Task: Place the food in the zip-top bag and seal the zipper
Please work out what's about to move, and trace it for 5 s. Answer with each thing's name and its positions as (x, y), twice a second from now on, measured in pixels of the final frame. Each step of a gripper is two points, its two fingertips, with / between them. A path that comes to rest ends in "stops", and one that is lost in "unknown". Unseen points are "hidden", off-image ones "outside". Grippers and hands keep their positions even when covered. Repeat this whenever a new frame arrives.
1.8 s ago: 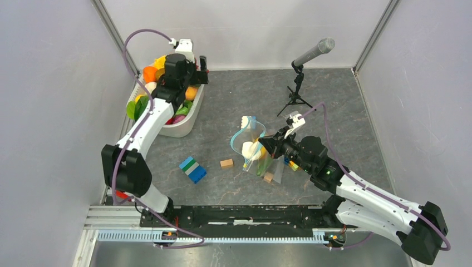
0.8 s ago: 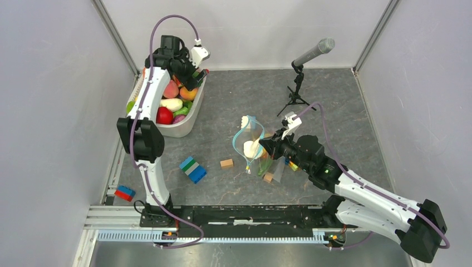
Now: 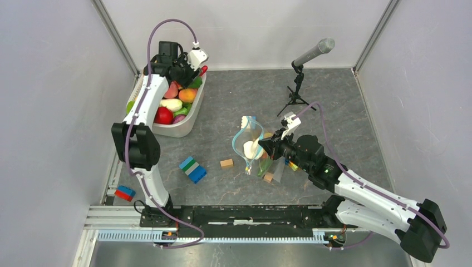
green bell pepper: (192, 81) (191, 83) (199, 86) (221, 110) (231, 121) (242, 132) (247, 140) (249, 145) (248, 147) (243, 151) (243, 152)
robot's left gripper: (186, 74)/(193, 82) (181, 76)/(189, 84) (189, 84)/(198, 92) (212, 108)/(219, 117) (228, 128)/(233, 137) (235, 133)/(241, 143) (247, 134)/(254, 143) (253, 133)/(260, 144) (214, 101)/(233, 116) (183, 94)/(205, 94) (156, 76)/(176, 70)

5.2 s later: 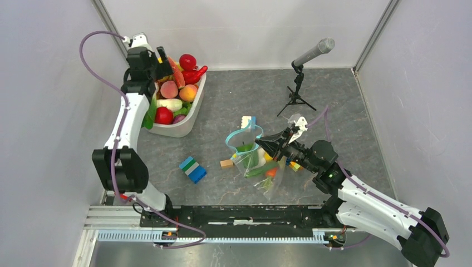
small round orange-brown fruit: (162, 74) (162, 74) (162, 74) (162, 74) (170, 80) (203, 103) (224, 124) (240, 142) (250, 142) (255, 144) (258, 142)
robot's left gripper: (149, 71)/(167, 65) (153, 76)/(167, 70) (154, 76)/(168, 71) (158, 78)/(168, 74) (152, 75)/(163, 72) (195, 98)/(203, 101) (225, 125)/(231, 129) (237, 142)/(242, 147) (251, 143)/(257, 149) (251, 142)/(261, 150) (224, 107)/(243, 117)

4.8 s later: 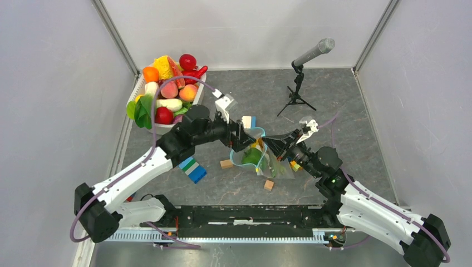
red chili pepper: (197, 74) (197, 74) (197, 74) (197, 74) (197, 75) (197, 75) (197, 76) (197, 80) (197, 84) (209, 99) (229, 120)
robot's left gripper: (242, 128)/(255, 139) (190, 85)/(211, 87) (181, 60)/(202, 60) (190, 52)/(206, 56) (198, 62)/(210, 67) (196, 70)/(208, 75) (200, 72)/(207, 75) (202, 74)/(206, 76) (203, 74)/(207, 76) (204, 82)/(208, 85) (230, 112)/(231, 116)

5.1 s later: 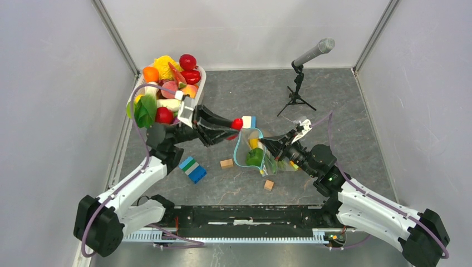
red chili pepper: (235, 128) (255, 141) (261, 146) (258, 149) (248, 156) (246, 162) stops
robot's left gripper: (238, 123)/(239, 129) (260, 137)/(259, 142) (264, 142)/(264, 147) (257, 146)/(259, 152) (259, 146)/(262, 161) (243, 126)/(253, 146) (208, 91)/(228, 102) (179, 78)/(201, 77) (172, 77)/(189, 73) (176, 80)/(187, 77) (178, 81)/(182, 80)

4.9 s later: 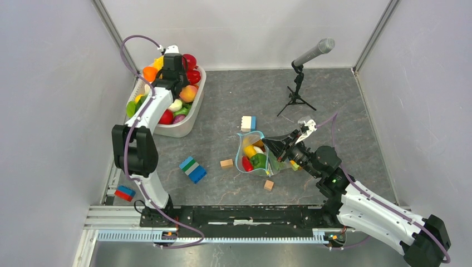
watermelon slice: hidden hidden (189, 92) (209, 111) (219, 123) (231, 142) (241, 157) (249, 149) (257, 141) (262, 136) (265, 137)
robot's left gripper: (179, 80)/(183, 79) (172, 83)/(176, 82) (186, 99)/(189, 99) (204, 122)/(206, 122) (216, 136)/(218, 136) (229, 165)/(231, 165) (233, 162)/(235, 162) (239, 153)/(241, 152) (248, 151)/(251, 150) (258, 145)/(260, 144) (258, 158)/(260, 158)
robot's right gripper: (263, 138)/(263, 138) (263, 138)/(263, 138) (263, 138)/(263, 138) (262, 138)/(262, 138) (258, 136)/(258, 136) (256, 138)/(256, 138) (252, 144)/(252, 144) (245, 154)/(245, 154) (246, 151)/(246, 151) (250, 148)/(250, 148) (257, 143)/(257, 143)

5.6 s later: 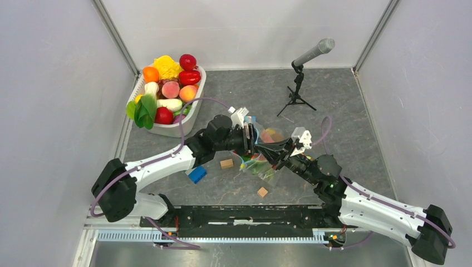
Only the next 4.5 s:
clear zip-top bag with blue zipper: (260, 150) (256, 158) (256, 159) (254, 160) (254, 160) (254, 160) (254, 160) (254, 160) (250, 160) (245, 158)
green bell pepper: (251, 160) (251, 166) (252, 165) (251, 166) (251, 166) (251, 167) (250, 167) (249, 167) (242, 169) (239, 166)
red chili pepper: (248, 155) (240, 161) (242, 164) (241, 164) (240, 164) (240, 165) (240, 166) (239, 166) (236, 165) (233, 161)
watermelon slice: (267, 139) (255, 155) (257, 156) (257, 157) (257, 157) (257, 158) (257, 158) (256, 159) (253, 159) (253, 156)
robot's left gripper: (262, 151)/(271, 150) (244, 148)/(258, 149) (224, 137)/(240, 141) (211, 137)/(230, 139) (212, 140)/(231, 143) (216, 144)/(231, 146) (222, 147)/(235, 150) (231, 145)/(235, 145) (232, 142)/(232, 142) (231, 137)/(231, 137)
robot's right gripper: (255, 144)/(255, 144) (259, 140)/(259, 140) (257, 143)/(257, 143) (253, 146)/(253, 146) (253, 146)/(253, 146) (252, 147)/(252, 147) (252, 148)/(252, 148) (250, 150)/(250, 150) (249, 153)/(251, 149) (252, 157)/(261, 143)

